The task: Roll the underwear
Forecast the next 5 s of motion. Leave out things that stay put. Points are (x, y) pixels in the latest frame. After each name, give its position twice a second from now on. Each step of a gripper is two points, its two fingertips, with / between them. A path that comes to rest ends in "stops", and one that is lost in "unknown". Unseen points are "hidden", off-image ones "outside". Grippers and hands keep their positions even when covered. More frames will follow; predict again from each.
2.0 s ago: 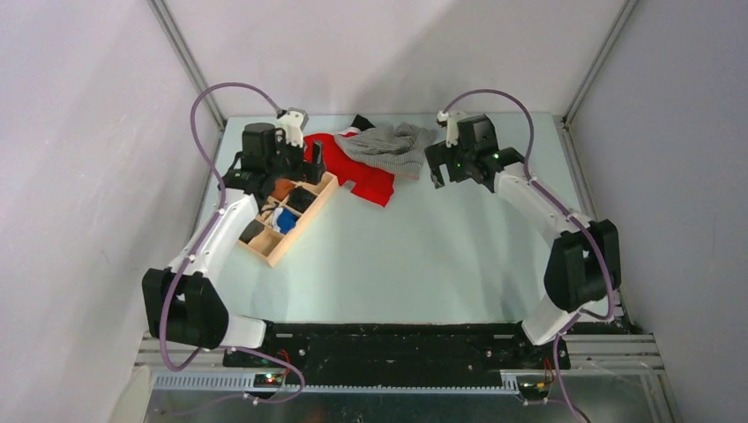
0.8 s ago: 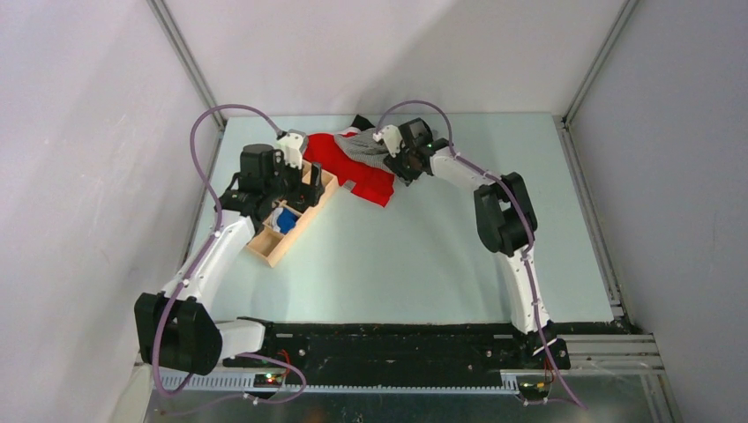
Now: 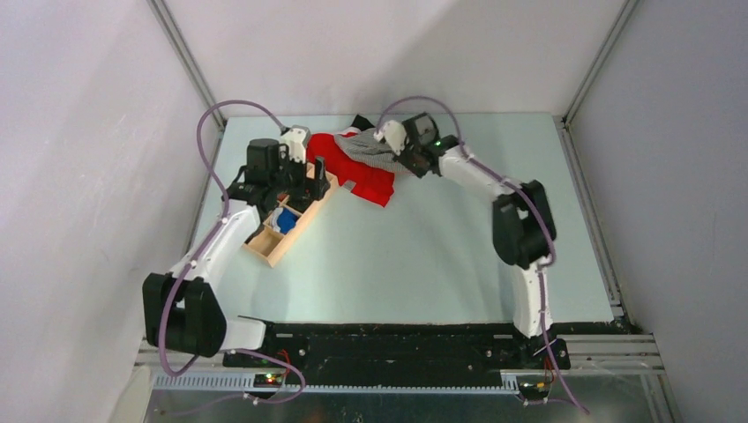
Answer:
grey striped underwear: (389, 148) (389, 148) (389, 148) (389, 148) (389, 148) (392, 151) (409, 171) (440, 195) (456, 204) stops
robot's left gripper: (301, 177)/(328, 184) (314, 170)/(340, 180) (307, 184)/(334, 190) (303, 188)/(331, 195) (304, 177)/(332, 185) (305, 176)/(333, 184) (306, 173)/(333, 181) (337, 174)/(355, 195) (375, 173)/(395, 182) (391, 186)/(411, 195) (410, 194)/(417, 197)
robot's right gripper: (416, 167)/(416, 167) (410, 160)/(433, 141) (410, 164)/(424, 160) (403, 162)/(415, 159) (410, 166)/(410, 166) (407, 169)/(416, 166) (432, 189)/(432, 189) (477, 215)/(487, 213) (488, 239)/(506, 235) (478, 243)/(493, 241) (481, 235)/(486, 234)

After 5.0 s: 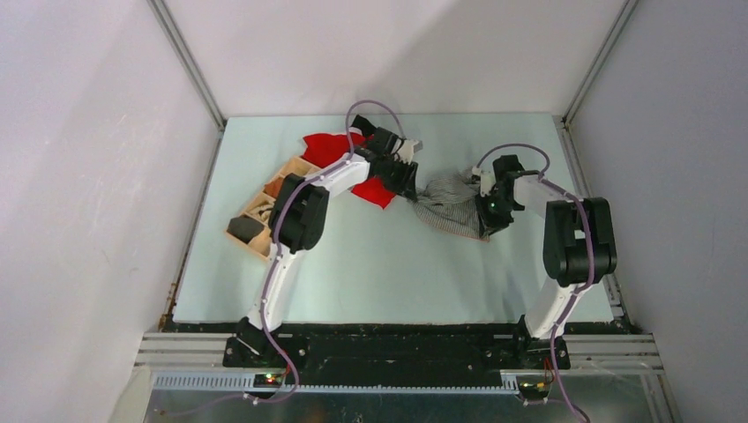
grey striped underwear: (456, 204) (431, 217) (413, 254) (416, 249) (416, 249) (416, 249) (416, 249) (416, 249) (416, 249) (416, 234) (416, 257)
robot's left gripper: (410, 197)/(415, 199) (376, 209)/(376, 209) (362, 208)/(371, 211) (334, 194)/(348, 208) (357, 193)/(369, 207) (366, 205)/(378, 214) (366, 207)/(380, 217) (370, 209)/(376, 213) (374, 213)/(374, 213) (359, 212)/(359, 212) (343, 244)/(343, 244)
robot's right gripper: (481, 235)/(485, 234) (475, 221)/(475, 221) (460, 230)/(460, 230) (483, 195)/(495, 195) (474, 212)/(488, 208) (466, 225)/(481, 222) (467, 223)/(474, 222) (467, 222)/(469, 222) (468, 221)/(468, 221) (472, 197)/(472, 197) (467, 244)/(467, 244)

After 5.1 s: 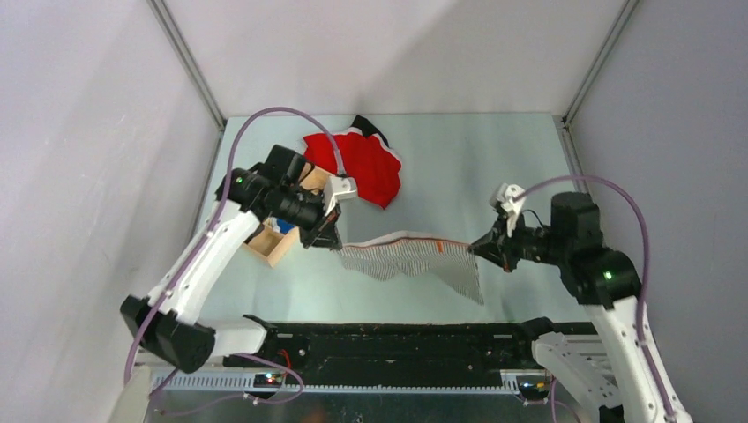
robot's left gripper: (341, 246)/(341, 246) (359, 214)/(359, 214) (349, 182)/(366, 189) (343, 248)/(351, 249) (360, 279)/(369, 282) (347, 269)/(364, 281) (344, 208)/(362, 210) (345, 219)/(358, 222) (353, 223)/(354, 223) stops
robot's right gripper: (469, 246)/(469, 246) (469, 228)/(469, 228) (462, 188)/(475, 186) (459, 255)/(463, 251) (465, 246)/(469, 243) (470, 225)/(475, 221) (449, 213)/(464, 199) (431, 218)/(444, 205) (418, 230)/(427, 215) (363, 276)/(359, 259) (333, 288)/(328, 275)

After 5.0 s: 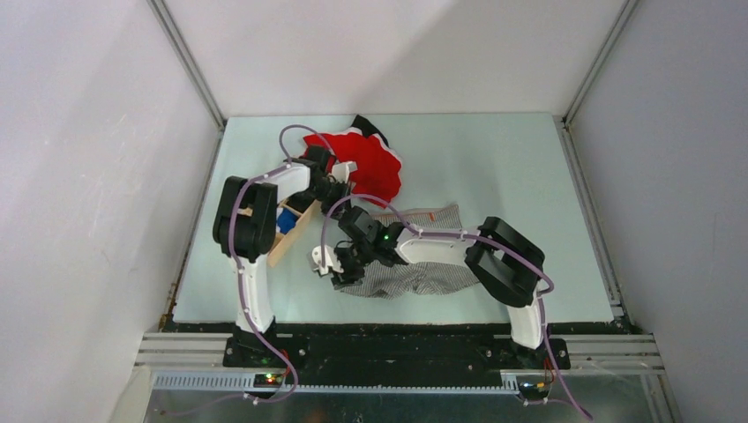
grey striped underwear: (408, 251) (406, 250) (406, 249) (399, 245) (391, 242) (401, 243) (407, 242) (411, 242) stops
robot's left gripper: (354, 224)/(354, 224) (349, 222)/(349, 222) (349, 223)/(349, 223) (346, 214)/(346, 214) (347, 192)/(347, 192) (379, 179)/(379, 179) (415, 185)/(415, 185) (422, 186)/(422, 186) (430, 197)/(430, 197) (434, 201)/(434, 201) (440, 200)/(440, 200)
robot's right gripper: (335, 288)/(329, 274) (338, 293)/(331, 282) (340, 296)/(334, 287) (329, 287)/(329, 287) (322, 252)/(322, 252) (354, 236)/(354, 236) (392, 239)/(392, 239) (412, 250)/(412, 250) (416, 260)/(416, 260) (425, 262)/(425, 262) (433, 266)/(433, 266)

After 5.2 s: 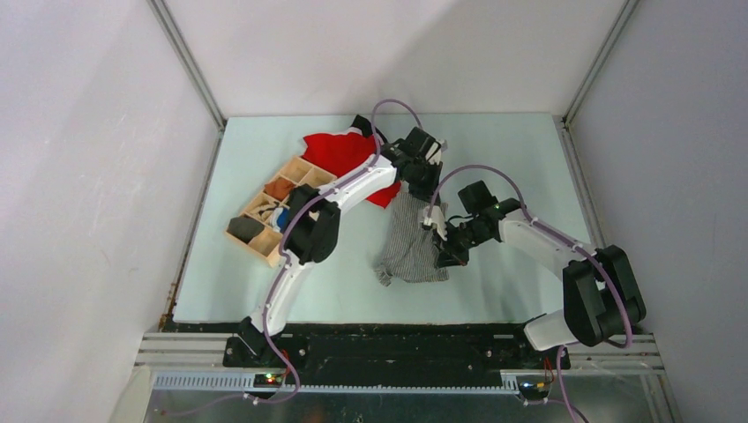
grey striped underwear: (414, 240) (416, 238) (417, 239) (418, 240) (418, 240) (418, 240) (418, 240) (418, 242) (419, 252) (423, 257) (423, 257)
robot's left gripper: (439, 204)/(439, 204) (441, 200)/(441, 200) (435, 198)/(448, 200) (394, 171)/(412, 177) (433, 224)/(438, 245) (463, 250)/(465, 266) (402, 246)/(408, 265) (377, 263)/(376, 277) (369, 202)/(376, 219) (351, 259)/(367, 274) (364, 266)/(372, 272)
robot's right gripper: (434, 266)/(434, 266) (442, 266)/(442, 265) (440, 265)/(440, 263) (463, 199)/(474, 198) (451, 186)/(459, 188) (453, 183)/(460, 187) (444, 192)/(453, 197) (442, 211)/(443, 212) (468, 231)/(478, 237) (430, 205)/(440, 197) (421, 207)/(430, 197)

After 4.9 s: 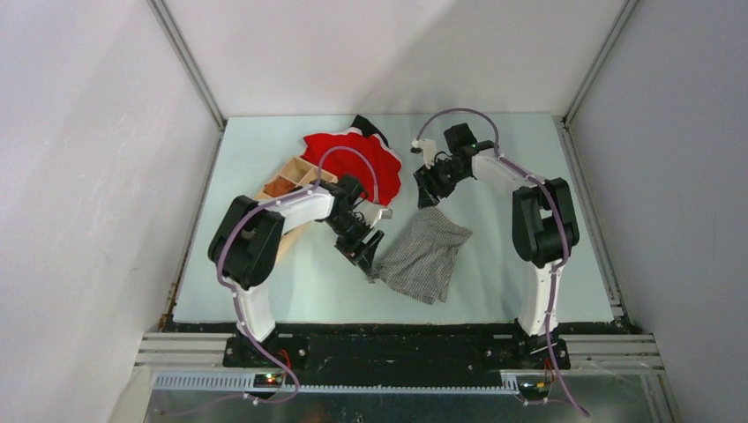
grey striped underwear: (423, 257) (423, 257) (423, 257) (423, 257) (423, 257) (421, 253) (415, 246) stops
robot's left gripper: (358, 264)/(370, 273) (373, 268)/(373, 268) (368, 213)/(368, 213) (348, 239)/(359, 250) (372, 270)/(379, 278) (371, 252)/(371, 252) (361, 193)/(368, 203) (364, 191)/(374, 208) (378, 270)/(375, 279) (384, 278)/(380, 287) (382, 274)/(382, 274)
robot's right gripper: (420, 206)/(429, 197) (433, 209)/(437, 206) (450, 223)/(451, 222) (449, 217)/(461, 214) (427, 213)/(436, 208) (445, 217)/(445, 217) (458, 221)/(469, 219) (458, 256)/(462, 241) (461, 280)/(460, 267) (461, 278)/(460, 267) (462, 274)/(462, 274)

